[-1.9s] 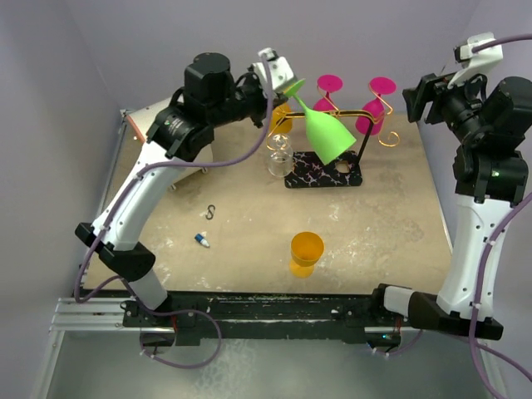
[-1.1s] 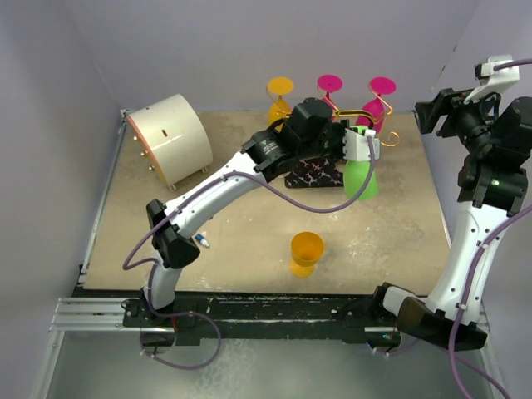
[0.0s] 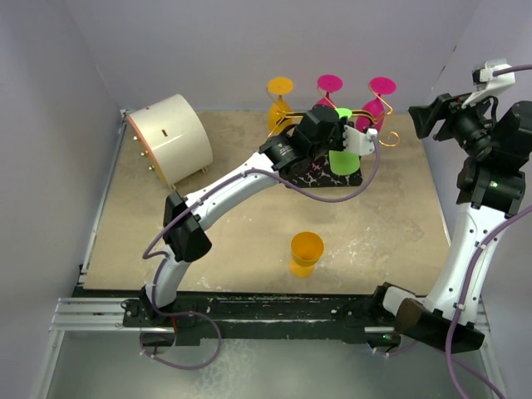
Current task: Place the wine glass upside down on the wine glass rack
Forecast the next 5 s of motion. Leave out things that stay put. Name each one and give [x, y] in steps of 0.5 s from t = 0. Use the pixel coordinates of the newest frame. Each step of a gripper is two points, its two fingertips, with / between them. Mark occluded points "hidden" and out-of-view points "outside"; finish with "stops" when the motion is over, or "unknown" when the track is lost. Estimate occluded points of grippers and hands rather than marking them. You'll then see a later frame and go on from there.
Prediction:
green wine glass: [344, 146] [339, 151] [337, 156] [335, 161] [334, 165] [335, 167] [334, 167] [333, 165] [332, 163] stops
robot's left gripper: [334, 121]/[334, 121] [330, 125]/[330, 125] [326, 132]/[326, 132] [327, 137]/[327, 137] [326, 140]/[326, 140] [328, 142]/[328, 142] [331, 144]/[331, 144] [333, 144]/[333, 146] [335, 148]/[335, 152] [338, 150]/[338, 165] [334, 155]/[333, 185]

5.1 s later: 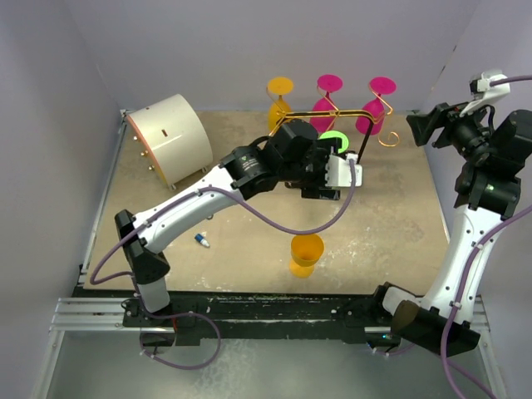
orange wine glass: [306, 254] [306, 254] [306, 254] [305, 254] [299, 257] [279, 215] [285, 147] [289, 106] [291, 89] [296, 81] [303, 88]
robot's left gripper: [332, 156]/[331, 187] [302, 181]/[301, 211] [311, 222]/[308, 246] [309, 238]/[308, 244] [306, 242]/[306, 242] [276, 189]/[276, 189] [272, 126]/[272, 126] [269, 71]/[269, 71] [269, 63]/[269, 63] [277, 67]/[277, 67] [285, 73]/[285, 73]
robot's right gripper: [409, 115]/[436, 108] [390, 138]/[411, 125] [389, 148]/[411, 136] [391, 147]/[422, 134] [392, 146]/[423, 134] [394, 135]/[423, 125] [374, 128]/[394, 117] [344, 122]/[355, 111] [331, 108]/[339, 103] [328, 102]/[333, 101] [331, 99]/[333, 99]

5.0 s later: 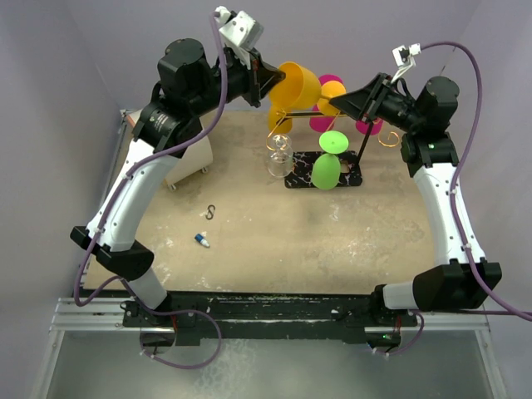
orange wine glass: [303, 88] [304, 89] [321, 86] [347, 86] [424, 93] [454, 121] [437, 140] [409, 147] [385, 149] [381, 151] [375, 155]
robot's left gripper: [285, 73]/[285, 73] [287, 73]/[287, 73] [285, 75]/[286, 76] [251, 73]/[273, 93] [227, 83]/[253, 106] [226, 85]/[252, 109] [225, 88]/[251, 113] [220, 86]/[248, 113] [219, 89]/[246, 115] [219, 91]/[246, 117] [222, 95]/[247, 120]
robot's right gripper: [330, 100]/[333, 99] [334, 99]/[335, 99] [342, 94]/[342, 94] [385, 92]/[385, 92] [474, 100]/[474, 100] [521, 119]/[521, 119] [470, 127]/[470, 127] [428, 121]/[428, 121] [401, 121]/[401, 121] [395, 123]/[395, 123] [389, 126]/[389, 125]

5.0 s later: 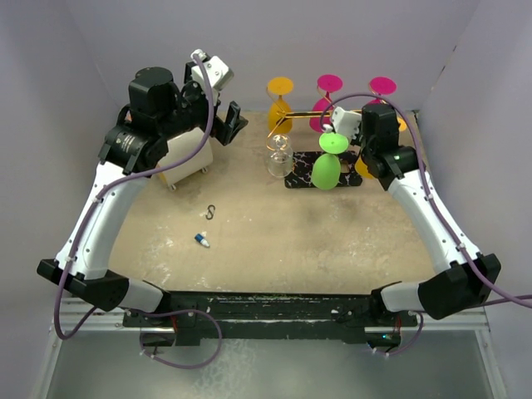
orange wine glass: [376, 155] [373, 159] [371, 164] [372, 169] [375, 171] [378, 170] [378, 167] [378, 164] [379, 162] [379, 160] [379, 158]
robot's left gripper: [222, 95]/[247, 120] [223, 97]/[248, 123] [225, 100]/[249, 125] [224, 100]/[248, 125] [223, 101]/[247, 126] [223, 101]/[247, 126] stops
robot's right gripper: [389, 125]/[389, 125] [386, 128]/[386, 128] [384, 134]/[384, 134] [385, 139]/[385, 139] [391, 142]/[391, 142] [394, 141]/[394, 141] [394, 139]/[395, 139] [393, 139]/[394, 137] [389, 138]/[392, 135] [386, 137]/[390, 131] [379, 135]/[386, 126]

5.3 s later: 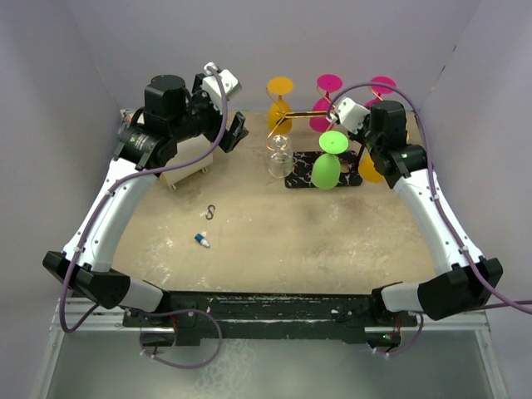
robot's left gripper: [225, 106]/[248, 131] [226, 106]/[248, 132] [221, 107]/[245, 132] [177, 98]/[210, 116] [159, 97]/[195, 113] [145, 115]/[182, 130] [130, 116]/[169, 125] [124, 114]/[163, 122] [131, 117]/[169, 127] stops
robot's right gripper: [377, 132]/[384, 123] [368, 133]/[375, 123] [364, 121]/[374, 111] [363, 105]/[400, 91] [370, 101]/[409, 92] [380, 116]/[423, 107] [396, 121]/[440, 115] [406, 121]/[450, 118] [398, 123]/[441, 117] stops

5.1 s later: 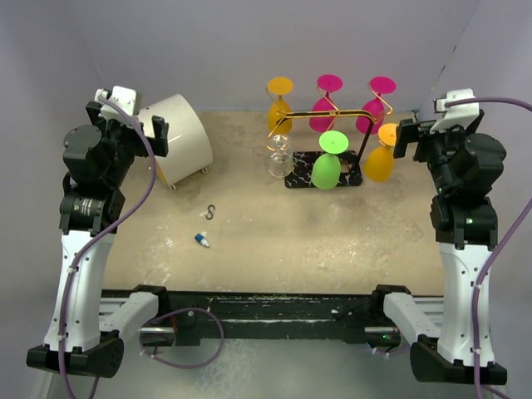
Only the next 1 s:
robot's left gripper: [128, 114]/[167, 123] [120, 119]/[160, 128] [122, 126]/[162, 134]

